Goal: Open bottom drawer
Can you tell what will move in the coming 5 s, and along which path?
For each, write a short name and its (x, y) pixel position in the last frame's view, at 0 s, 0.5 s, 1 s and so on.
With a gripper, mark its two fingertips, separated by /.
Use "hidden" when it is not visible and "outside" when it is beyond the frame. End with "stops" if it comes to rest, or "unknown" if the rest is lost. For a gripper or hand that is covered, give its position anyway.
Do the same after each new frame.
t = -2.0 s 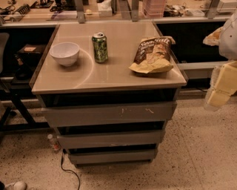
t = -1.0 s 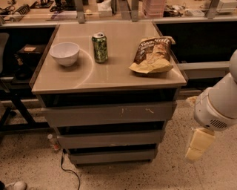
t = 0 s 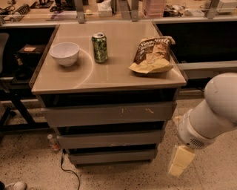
robot gripper with yellow fingers: (173, 119)/(172, 175) (162, 137)/(156, 186) (158, 146)/(149, 189) (153, 152)/(143, 189) (144, 158)/(133, 189) (142, 157)/(130, 189) (139, 155)/(127, 187) (136, 151)/(124, 184) (134, 150)/(121, 181) (136, 147)/(121, 176) (135, 149)/(120, 177)

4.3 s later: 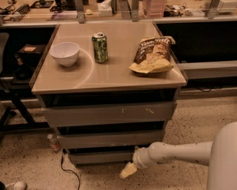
robot gripper with yellow fingers: (136, 147)/(121, 176) (135, 148)/(120, 177) (133, 152)/(116, 178) (132, 152)/(115, 177) (132, 150)/(115, 174) (132, 149)/(115, 171) (130, 148)/(114, 171) (130, 148)/(113, 172) (130, 149)/(113, 173) (131, 151)/(114, 175) (132, 156)/(116, 179)

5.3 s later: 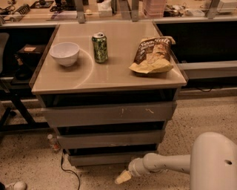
gray wooden drawer: (112, 157) (112, 157) (112, 156) (112, 156) (112, 156) (112, 156) (113, 157) (113, 158) (113, 160) (113, 162) (113, 166)
robot gripper with yellow fingers: (133, 158)/(117, 182) (132, 155)/(116, 179) (131, 152)/(114, 177) (130, 150)/(114, 174) (129, 148)/(114, 170) (129, 146)/(114, 168) (129, 148)/(114, 170) (130, 150)/(115, 173) (133, 153)/(117, 176) (135, 156)/(120, 180) (138, 161)/(123, 184)

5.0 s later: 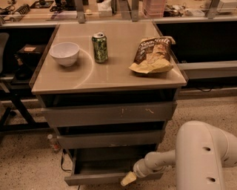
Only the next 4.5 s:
gray wooden drawer: (113, 166) (113, 166) (113, 168) (113, 169) (113, 170) (113, 170) (113, 170) (113, 170) (113, 171) (114, 173)
robot gripper with yellow fingers: (138, 161)/(123, 184) (138, 163)/(123, 186) (140, 166)/(124, 189) (144, 171)/(129, 189) (153, 181)/(137, 189) (155, 186)/(140, 189) (143, 176)/(129, 189) (140, 169)/(124, 188) (140, 168)/(124, 188) (140, 172)/(126, 189)

